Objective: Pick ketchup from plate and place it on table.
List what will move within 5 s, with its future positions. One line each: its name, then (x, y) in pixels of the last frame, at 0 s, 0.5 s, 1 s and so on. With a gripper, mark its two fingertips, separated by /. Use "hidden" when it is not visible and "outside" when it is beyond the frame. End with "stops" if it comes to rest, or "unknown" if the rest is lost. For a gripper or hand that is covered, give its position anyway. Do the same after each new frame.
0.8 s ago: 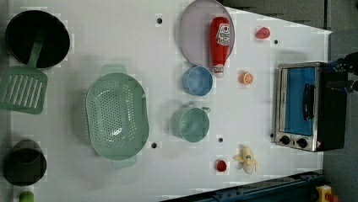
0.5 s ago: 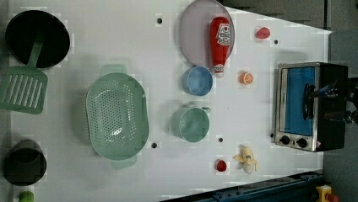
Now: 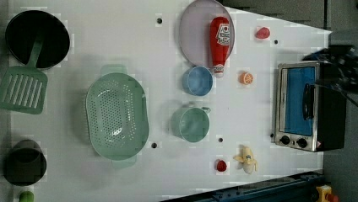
red ketchup bottle: (220, 44) (220, 44) (220, 44) (221, 42) (222, 41) (222, 40) (228, 42) (263, 46) (290, 56) (268, 81) (247, 105)
black robot gripper: (303, 59)/(315, 83) (257, 56)/(272, 72) (222, 53)/(238, 61) (218, 48)/(235, 54) (215, 44)/(232, 49) (212, 41)/(229, 46) (218, 43)/(234, 47) (250, 47)/(266, 51) (276, 56)/(291, 61) (256, 80)/(271, 85) (236, 104)/(252, 108)

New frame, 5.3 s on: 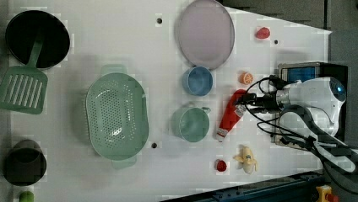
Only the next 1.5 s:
black robot gripper: (235, 103)/(250, 111) (249, 93)/(265, 106) (298, 84)/(311, 106) (345, 68)/(348, 96)

